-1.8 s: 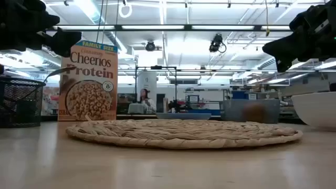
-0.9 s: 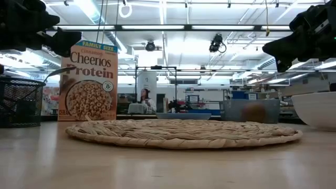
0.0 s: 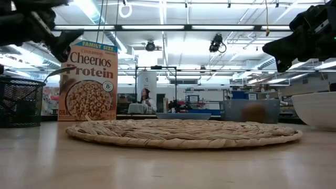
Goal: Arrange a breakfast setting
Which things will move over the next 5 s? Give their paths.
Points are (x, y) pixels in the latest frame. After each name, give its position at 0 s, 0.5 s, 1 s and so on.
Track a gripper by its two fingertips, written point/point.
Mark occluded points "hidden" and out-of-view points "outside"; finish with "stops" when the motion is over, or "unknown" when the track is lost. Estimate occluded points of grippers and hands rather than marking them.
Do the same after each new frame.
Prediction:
blue plate: (184, 117) (184, 117) (184, 117) (184, 117) (184, 117) (184, 117) (182, 110) (179, 75) (171, 43) (158, 67) (150, 91)
robot's left gripper: (86, 33)/(70, 5) (93, 45)/(91, 22) (128, 33)/(139, 15) (162, 58)/(172, 48) (164, 96)/(165, 98) (160, 118)/(155, 123) (164, 119)/(163, 119) (166, 79)/(166, 79) (144, 19)/(143, 18) (89, 79)/(86, 79) (83, 91)/(80, 91)
robot's right gripper: (262, 48)/(261, 50) (262, 46)/(261, 48) (262, 44)/(261, 46) (262, 44)/(261, 47) (262, 33)/(260, 35) (260, 28)/(259, 30) (260, 26)/(259, 29) (261, 20)/(260, 23) (252, 24)/(251, 27) (245, 16)/(244, 18) (255, 36)/(253, 39)

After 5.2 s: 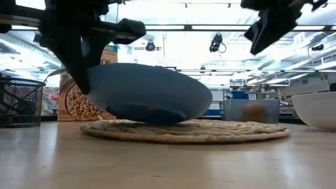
blue plate: (148, 94) (145, 100) (143, 111) (163, 113) stops
round woven placemat: (185, 131) (185, 131) (185, 131) (197, 130) stops
white bowl: (326, 111) (326, 111) (326, 111) (326, 111) (326, 111) (326, 111) (291, 96) (227, 86) (206, 106) stops
robot's left gripper: (88, 92)/(86, 92) (93, 93)/(81, 94) (73, 71)/(46, 68) (124, 32)/(121, 24) outside outside outside outside outside outside outside
robot's right gripper: (254, 56)/(252, 57) (244, 100)/(242, 100) (237, 129)/(235, 128) (250, 120)/(248, 119) (331, 78)/(330, 80) (335, 105)/(335, 106) (319, 97)/(319, 97) (229, 88)/(229, 88) (229, 108)/(227, 108) (225, 61)/(221, 62) (235, 69)/(250, 70)

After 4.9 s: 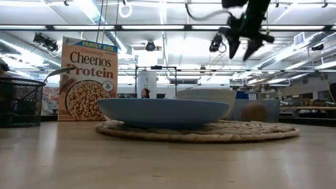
red apple: (254, 113) (254, 113) (248, 112) (238, 112) (237, 112) (236, 112) (235, 111) (235, 111) (234, 111) (236, 108) (238, 93)
robot's right gripper: (231, 61)/(244, 63) (247, 93)/(260, 94) (245, 107)/(257, 108) (240, 106)/(250, 108) (241, 109)/(249, 110) (237, 112)/(245, 114) (239, 109)/(247, 110) (238, 116)/(244, 118) (239, 116)/(242, 117) (241, 111)/(241, 111) (242, 88)/(243, 88)

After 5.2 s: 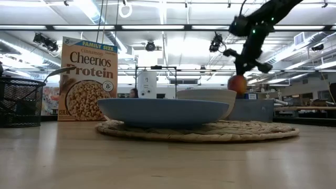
red apple: (237, 85) (205, 51) (166, 45) (151, 80) (147, 98) (155, 103) (162, 103) (162, 103) (158, 104) (152, 105) (148, 106)
robot's left gripper: outside outside outside outside outside outside outside (145, 31)/(145, 17) (176, 81)/(175, 79) (163, 100)/(162, 100) (167, 87)/(162, 88)
robot's right gripper: (237, 78)/(237, 78) (202, 40)/(202, 40) (164, 30)/(165, 31) (144, 68)/(144, 68) (139, 81)/(140, 82) (138, 71)/(142, 76) (164, 50)/(166, 55) (206, 48)/(204, 54) (228, 15)/(229, 25) (233, 15)/(233, 26) (235, 16)/(235, 26)

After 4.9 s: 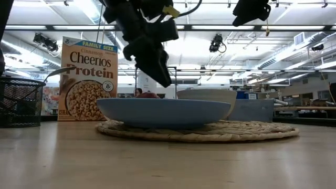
red apple: (148, 106) (146, 106) (143, 106) (139, 106) (139, 102) (150, 87) (154, 95) (153, 98) (154, 102) stops
robot's left gripper: (170, 85)/(167, 85) (168, 91)/(164, 92) (162, 103)/(159, 106) (155, 105)/(153, 108) (153, 103)/(153, 103) (162, 70)/(163, 69) (166, 80)/(166, 80) (164, 85)/(165, 85) (165, 87)/(166, 86) (165, 91)/(166, 90) (161, 88)/(165, 86)
robot's right gripper: (234, 17)/(234, 27) (237, 13)/(237, 24) (235, 13)/(235, 24) (235, 12)/(235, 24) (235, 12)/(235, 24) (238, 14)/(239, 25) (247, 1)/(249, 17) outside/(250, 15) outside/(250, 15) outside/(252, 14) outside/(252, 13)

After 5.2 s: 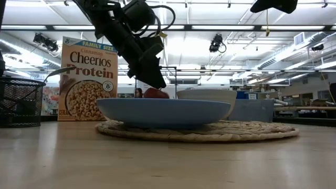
robot's left gripper: (161, 88)/(165, 86) (161, 86)/(166, 84) (131, 50)/(133, 44) (65, 36)/(74, 26) (64, 48)/(74, 51) (68, 64)/(76, 72) (66, 68)/(70, 75) (67, 69)/(68, 72) (66, 65)/(67, 67) (66, 59)/(66, 59) (55, 45)/(57, 45)
robot's right gripper: outside/(252, 13) outside/(252, 13) outside/(252, 14) (235, 13)/(239, 24) (225, 30)/(229, 37) (223, 32)/(228, 40) stops

